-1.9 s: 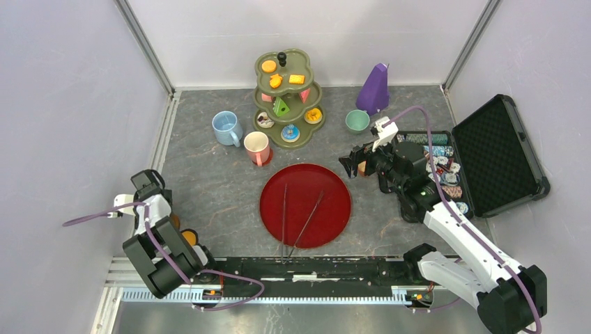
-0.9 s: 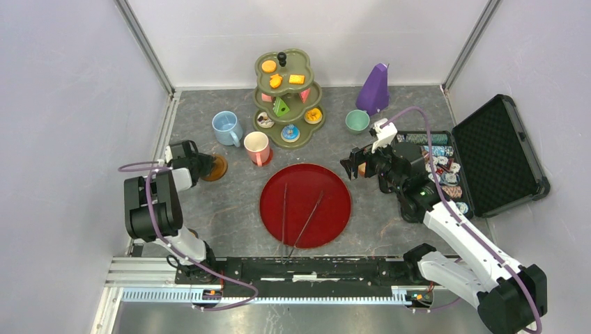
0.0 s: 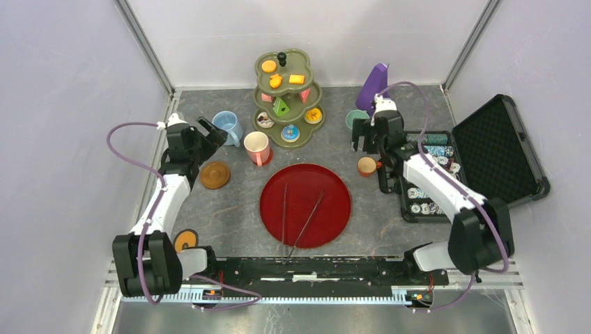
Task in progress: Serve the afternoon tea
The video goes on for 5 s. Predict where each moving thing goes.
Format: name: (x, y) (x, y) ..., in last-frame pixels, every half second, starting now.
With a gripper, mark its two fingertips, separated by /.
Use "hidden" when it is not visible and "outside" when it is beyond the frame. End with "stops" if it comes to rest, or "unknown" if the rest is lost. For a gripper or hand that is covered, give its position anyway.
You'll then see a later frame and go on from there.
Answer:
green cup: (357, 121) (356, 123) (354, 127) (350, 133) (335, 165) (320, 191) (318, 199) (310, 192) (294, 176) (215, 143) (211, 159)
robot's left gripper: (209, 149)/(226, 133) (232, 142)/(248, 133) (241, 142)/(257, 135) (248, 138)/(263, 134) (295, 157)/(305, 175) (292, 180)/(297, 206) (302, 192)/(303, 209) (301, 198)/(301, 199) (278, 185)/(279, 186) (218, 161)/(219, 161) (215, 174)/(216, 173)
robot's right gripper: (353, 141)/(379, 141) (357, 122)/(376, 127) (358, 126)/(367, 130) (363, 134)/(363, 134) (345, 158)/(345, 158) (322, 187)/(322, 186) (319, 191)/(319, 190) (319, 192)/(320, 187) (326, 169)/(342, 152) (335, 159)/(353, 146) (337, 163)/(355, 151)

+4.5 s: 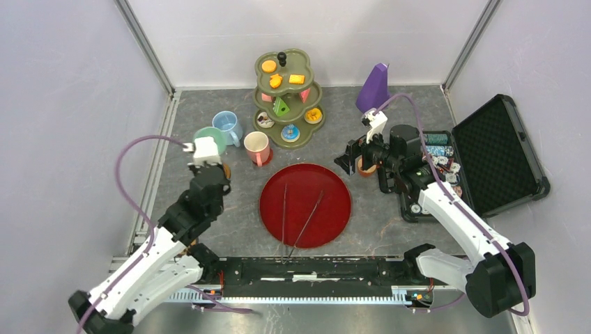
green cup: (210, 141) (211, 160) (210, 166) (211, 169) hidden hidden hidden (211, 169) stops
robot's left gripper: (214, 160)/(215, 160) (215, 175)/(216, 175) (215, 180)/(217, 179) (216, 179)/(217, 178) (215, 179)/(217, 177) (211, 180)/(219, 174) (203, 182)/(222, 166) (189, 200)/(208, 180) (172, 228)/(181, 203) (172, 251)/(172, 226) (176, 251)/(173, 226)
robot's right gripper: (335, 159)/(353, 146) (337, 163)/(355, 151) (337, 164)/(355, 152) (337, 165)/(355, 153) (337, 165)/(355, 153) (337, 166)/(354, 154) (336, 167)/(353, 155) (334, 168)/(350, 157) (332, 169)/(348, 158) stops

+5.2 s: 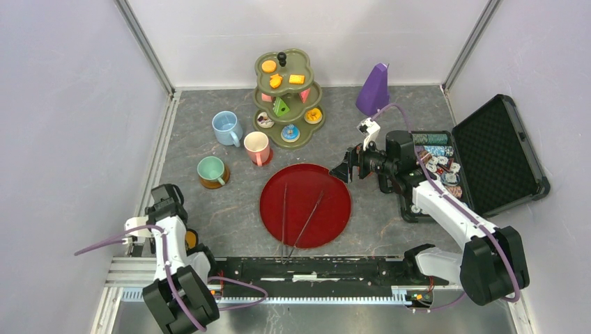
orange smiley coaster with black rim: (186, 241) (186, 241) (186, 241) (186, 241) (186, 241) (190, 235) (194, 225) (199, 217) (203, 213) (203, 213) (208, 211)
robot's left gripper: (178, 244)/(174, 219) (186, 215)/(182, 192) (170, 245)/(168, 219) (173, 257)/(167, 232) (173, 254)/(165, 230) (177, 249)/(167, 226) (181, 236)/(177, 214) (192, 231)/(194, 211) (203, 226)/(211, 203) (185, 223)/(191, 200) (198, 222)/(205, 201)

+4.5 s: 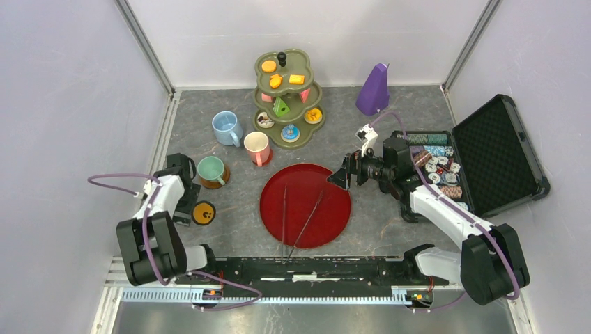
orange smiley coaster with black rim: (203, 213) (208, 210) (212, 209) (214, 210) (217, 210) (226, 208) (234, 207) (241, 201) (242, 193) stops
robot's left gripper: (186, 224)/(193, 201) (200, 221)/(207, 201) (195, 221)/(204, 198) (194, 217)/(204, 197) (203, 214)/(210, 200) (219, 208)/(224, 196) (224, 216)/(228, 205) (239, 217)/(242, 211) (242, 204)/(246, 197) (233, 194)/(246, 175) (245, 170)/(263, 159)
robot's right gripper: (328, 178)/(342, 169) (328, 178)/(342, 169) (328, 179)/(342, 171) (328, 179)/(342, 171) (328, 179)/(342, 171) (328, 179)/(342, 171) (328, 180)/(343, 171) (330, 181)/(345, 173) (335, 182)/(352, 173) (349, 165)/(373, 160) (368, 161)/(390, 166)

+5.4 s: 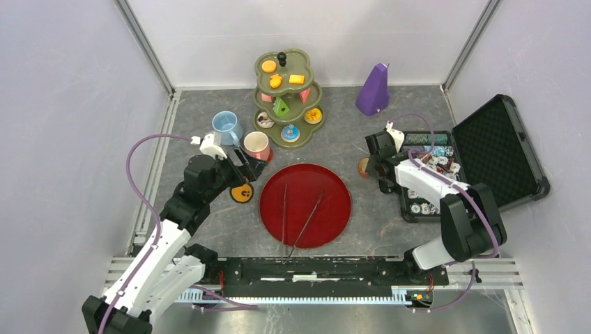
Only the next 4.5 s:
small orange cup: (368, 166) (365, 171) (341, 165) (276, 170) (240, 180) (237, 185) stops
robot's left gripper: (246, 168)/(266, 162) (245, 172)/(265, 166) (245, 166)/(266, 161) (215, 164)/(237, 156) (172, 181)/(195, 168) (167, 187)/(191, 174) (166, 188)/(191, 175) (167, 188)/(191, 174) (175, 175)/(200, 163) (186, 141)/(212, 131)
robot's right gripper: (371, 170)/(378, 172) (374, 172)/(374, 172) (355, 163)/(355, 163) (277, 163)/(277, 163) (240, 175)/(240, 175) (244, 176)/(244, 176) (246, 183)/(246, 183) (239, 182)/(246, 175) (262, 150)/(282, 134) (383, 128)/(423, 122)

